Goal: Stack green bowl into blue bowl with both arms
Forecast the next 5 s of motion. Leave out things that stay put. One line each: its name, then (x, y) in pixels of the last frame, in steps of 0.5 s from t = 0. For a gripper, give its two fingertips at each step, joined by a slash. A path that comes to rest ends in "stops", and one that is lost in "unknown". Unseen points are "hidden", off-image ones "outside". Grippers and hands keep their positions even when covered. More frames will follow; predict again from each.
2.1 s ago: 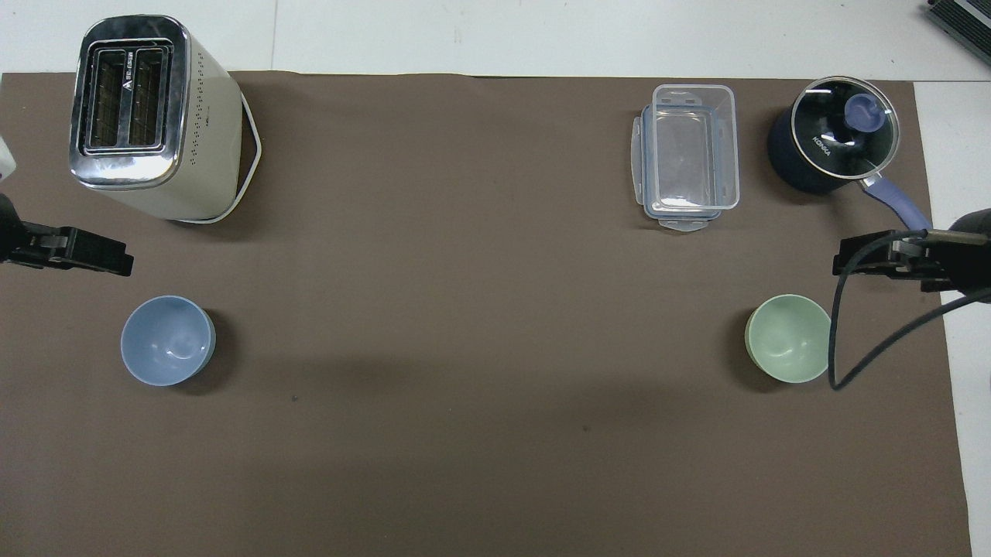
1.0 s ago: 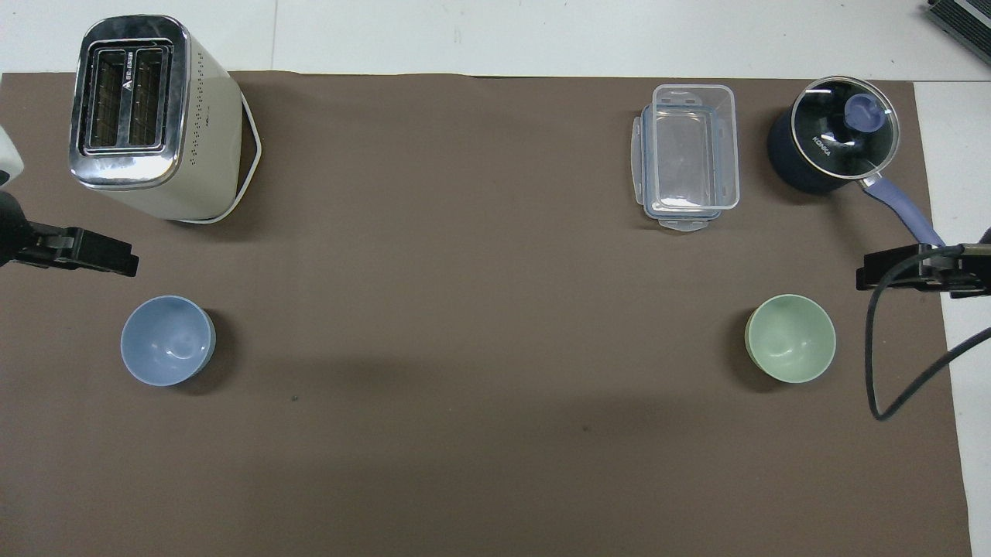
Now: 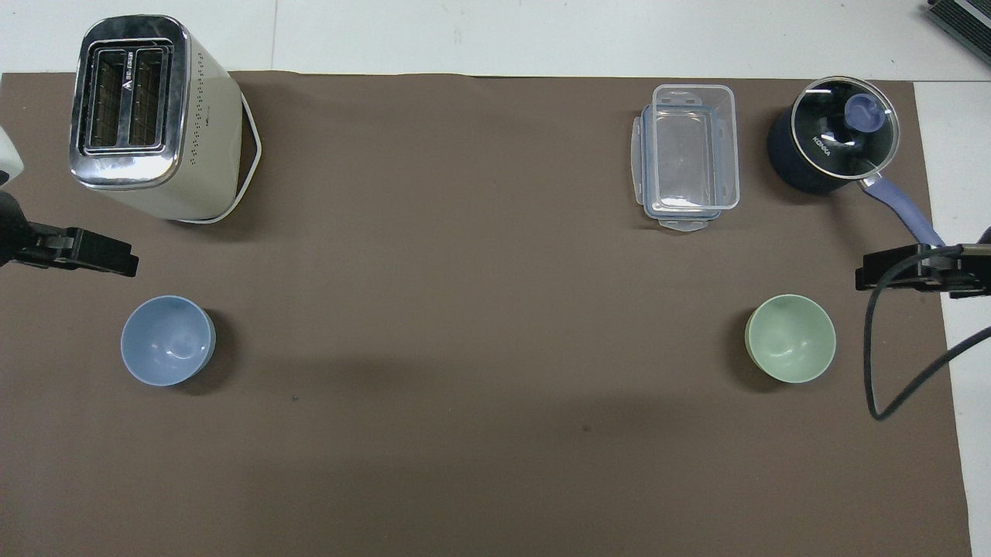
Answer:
robot's left gripper: (129, 264)/(47, 257) (129, 264)/(47, 257) (129, 264)/(47, 257) (129, 264)/(47, 257) (126, 264)/(44, 258) (126, 264)/(44, 258) (126, 265)/(45, 259) (107, 272)/(28, 263) (58, 295)/outside (60, 310)/(6, 294) (87, 315)/(41, 302)

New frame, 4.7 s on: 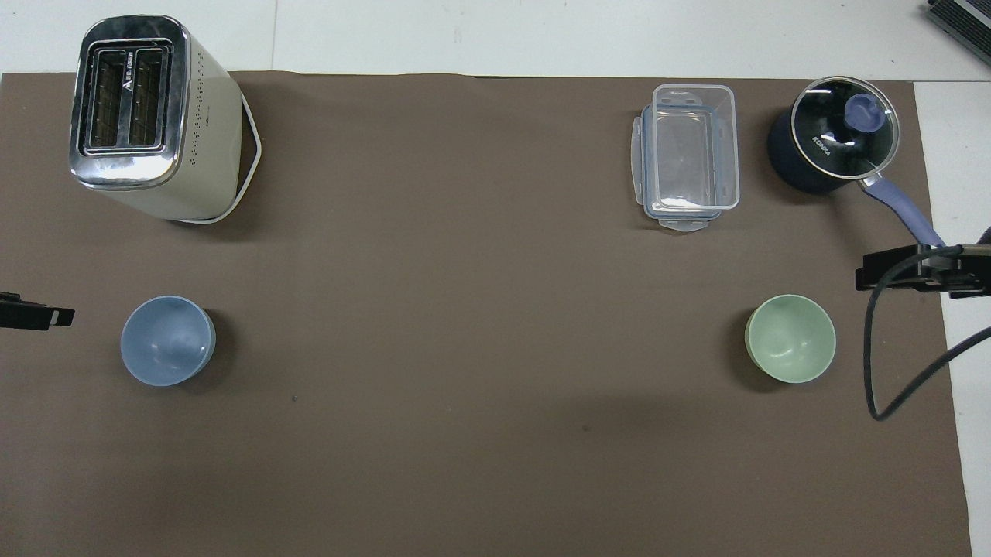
blue bowl: (167, 340) (167, 340) (167, 340) (167, 340) (167, 332) (181, 324) (266, 322) (362, 324) (430, 337) (450, 340) (451, 340)
robot's left gripper: (66, 314)/(15, 300) (98, 315)/(54, 304) (136, 321)/(100, 315) (142, 323)/(122, 321) (131, 324)/(129, 324) (138, 314)/(136, 314) (244, 315)/(242, 315) (364, 325)/(362, 325) (409, 343)/(407, 343) (411, 339)/(409, 339) (416, 344)/(400, 346)

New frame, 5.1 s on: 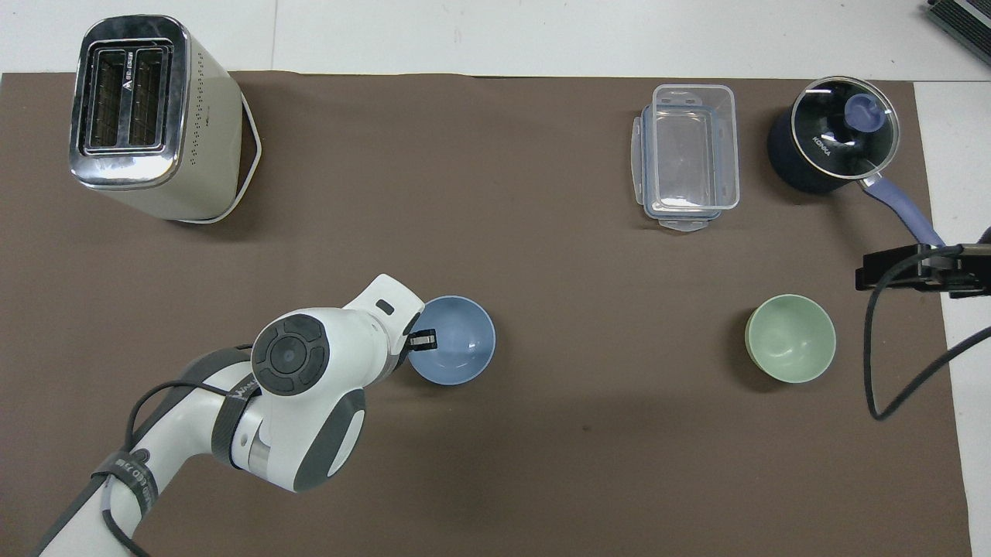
robot's left gripper: (420, 344)/(394, 348) (411, 328)/(353, 332) (274, 279)/(204, 270) (173, 272)/(98, 257) (142, 273)/(65, 257) (141, 275)/(64, 259) (132, 260)/(52, 247) (137, 266)/(56, 257) stops
robot's right gripper: (955, 290)/(866, 282) (955, 290)/(866, 282) (955, 290)/(866, 282) (955, 290)/(866, 282) (955, 290)/(866, 282) (972, 289)/(883, 283) (923, 298)/(855, 297) (871, 317)/(813, 321) (863, 332)/(811, 335) (835, 334)/(826, 335) (846, 316)/(843, 317)

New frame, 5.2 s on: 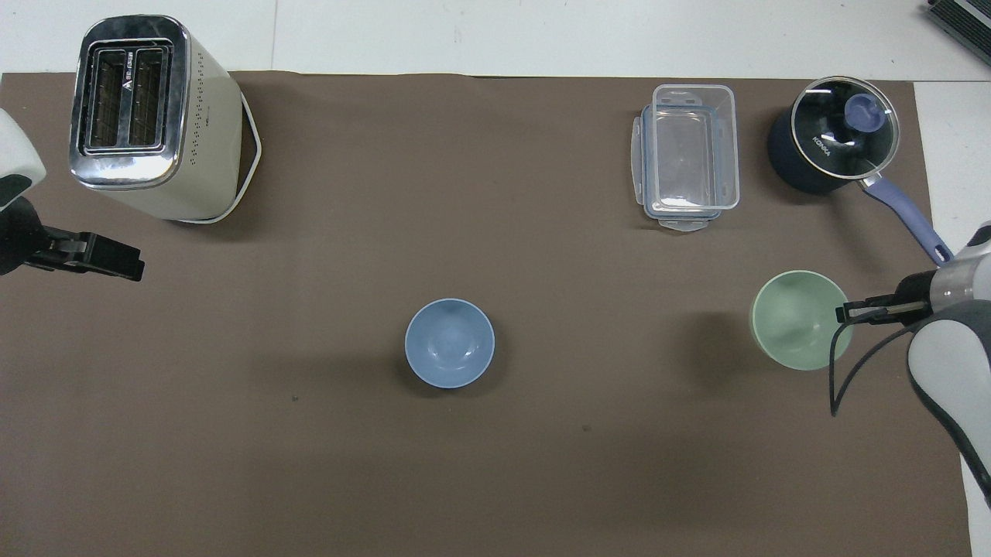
green bowl: (801, 320) (637, 302) (533, 306) (457, 330) (445, 343) stops
robot's right gripper: (826, 307)/(823, 308) (691, 303)/(688, 303) (577, 308)/(575, 308) (502, 337)/(500, 337) (491, 342)/(489, 342) (490, 347)/(487, 347) (496, 347)/(493, 347) (496, 349)/(494, 349) (494, 343)/(491, 343) (495, 343)/(490, 342) (513, 336)/(481, 336)

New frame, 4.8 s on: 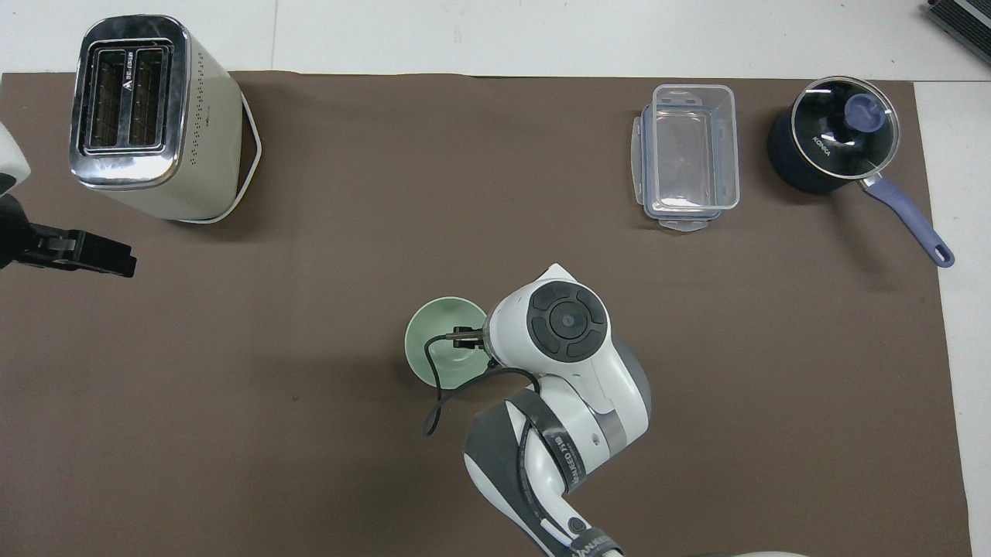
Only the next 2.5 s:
robot's right gripper: (503, 342)/(483, 342) (581, 296)/(521, 288) (709, 268)/(640, 253) (853, 268)/(771, 250) (975, 277)/(884, 259) (989, 284)/(897, 267)

